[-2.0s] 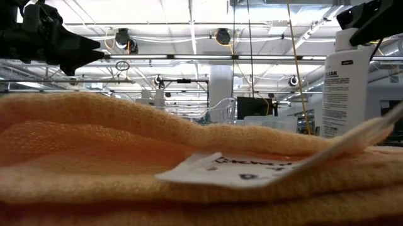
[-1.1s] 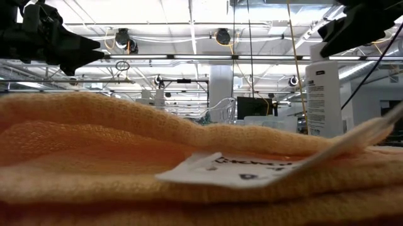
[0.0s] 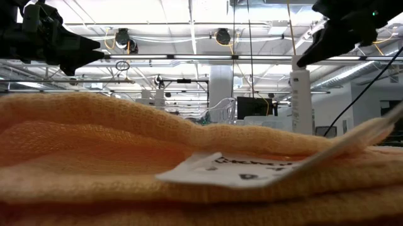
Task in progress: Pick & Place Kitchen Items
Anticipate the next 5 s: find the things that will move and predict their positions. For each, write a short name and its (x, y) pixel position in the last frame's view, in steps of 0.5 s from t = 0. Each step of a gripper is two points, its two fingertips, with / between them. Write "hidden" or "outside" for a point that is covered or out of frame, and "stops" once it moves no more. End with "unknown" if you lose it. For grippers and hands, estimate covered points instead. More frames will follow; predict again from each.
white plastic restorer bottle: (302, 102) (309, 103) (315, 103) (313, 104) (312, 104) (310, 104) (308, 104) (303, 104) (298, 104) (295, 104) (294, 104)
robot's right gripper: (296, 64)/(294, 64) (304, 62)/(301, 64) (307, 69)/(304, 71) (302, 70)/(300, 72) (311, 71)/(303, 73) (323, 85)/(312, 83) (320, 111)/(310, 106) (309, 112)/(302, 111) (305, 112)/(300, 106) (314, 113)/(302, 111) (314, 113)/(304, 110)

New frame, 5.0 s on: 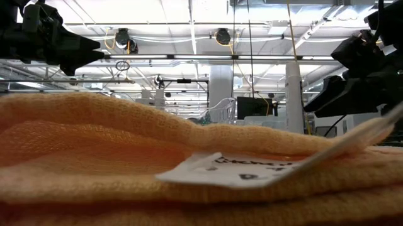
white plastic restorer bottle: (294, 104) (295, 104) (295, 104) (295, 104) (295, 104) (300, 103) (305, 101) (308, 99) (311, 98) (312, 96) (322, 125)
robot's right gripper: (314, 113)/(304, 110) (308, 119)/(306, 112) (294, 102)/(294, 102) (283, 92)/(283, 92) (285, 93)/(285, 93) (290, 101)/(290, 101) (301, 94)/(301, 94) (302, 95)/(302, 95) (327, 116)/(313, 125) (346, 110)/(325, 122) (328, 105)/(311, 111)

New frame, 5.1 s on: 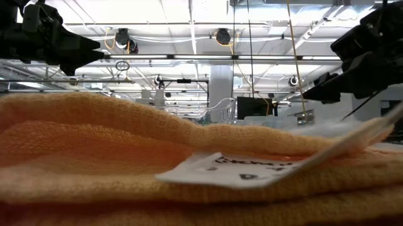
white plastic restorer bottle: (324, 132) (301, 132) (290, 132) (279, 133) (268, 133) (249, 132) (259, 133) (265, 133) (269, 130) (272, 127) (269, 67)
robot's right gripper: (326, 103)/(309, 108) (310, 105)/(293, 107) (312, 137)/(282, 131) (300, 151)/(273, 139) (286, 148)/(274, 141) (285, 149)/(284, 148) (271, 120)/(262, 115) (284, 149)/(251, 127) (287, 172)/(256, 154) (272, 152)/(262, 146) (264, 67)/(260, 67)

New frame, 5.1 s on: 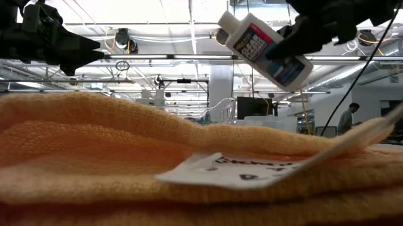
white plastic restorer bottle: (268, 52) (262, 45) (261, 42) (269, 31) (300, 2) (281, 14) (273, 17) (263, 23) (251, 22) (242, 25) (236, 31)
robot's left gripper: (104, 54)/(101, 45) (104, 53)/(101, 44) (102, 32)/(98, 20) (102, 32)/(99, 19) (106, 38)/(103, 25) (113, 45)/(111, 32) (118, 40)/(117, 27) (130, 17)/(131, 6) (185, 0)/outside (216, 1)/outside outside
robot's right gripper: (264, 58)/(260, 59) (259, 53)/(256, 56) (261, 40)/(258, 44) (263, 28)/(260, 32) outside/(288, 1) (277, 11)/(270, 17) (270, 16)/(265, 21) (261, 24)/(257, 29) (250, 24)/(247, 30) (240, 29)/(236, 34) (235, 33)/(231, 38)

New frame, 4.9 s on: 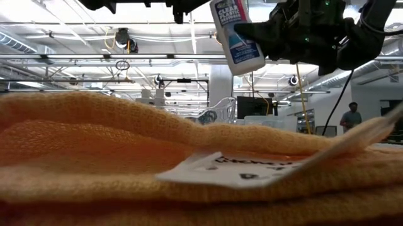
white plastic restorer bottle: (236, 32) (234, 28) (232, 27) (232, 27) (232, 28) (222, 48) (219, 52) (220, 54) (220, 54) (220, 55) (206, 56)
robot's left gripper: outside outside outside outside outside (216, 13)/outside (202, 33)/(204, 21) (198, 33)/(200, 22) (197, 28)/(198, 17) (196, 27)/(196, 21) (191, 26)/(193, 21)
robot's right gripper: (234, 34)/(231, 39) (233, 27)/(229, 33) (231, 28)/(227, 33) (231, 28)/(227, 33) (231, 28)/(227, 33) (217, 52)/(215, 57) (216, 54)/(214, 59) (218, 56)/(215, 61) (218, 56)/(215, 61) (218, 57)/(215, 61) (226, 51)/(221, 60)

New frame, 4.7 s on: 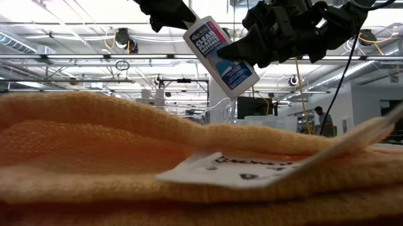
white plastic restorer bottle: (220, 55) (196, 56) (172, 64) (148, 81) (130, 95) (134, 98) (138, 101) stops
robot's left gripper: (195, 27)/(196, 22) (184, 27)/(187, 23) (153, 38)/(158, 36) (125, 62)/(131, 61) (127, 79)/(132, 79) (130, 93)/(136, 93) (128, 93)/(139, 95) (125, 92)/(138, 94) (125, 87)/(137, 89) (134, 60)/(146, 58) (140, 57)/(151, 53)
robot's right gripper: (218, 57)/(214, 62) (238, 39)/(234, 51) (256, 21)/(251, 35) (256, 22)/(250, 36) (256, 22)/(250, 36) (256, 22)/(250, 36) (256, 22)/(250, 36) (256, 23)/(250, 36) (256, 24)/(251, 36) outside/(285, 7) outside

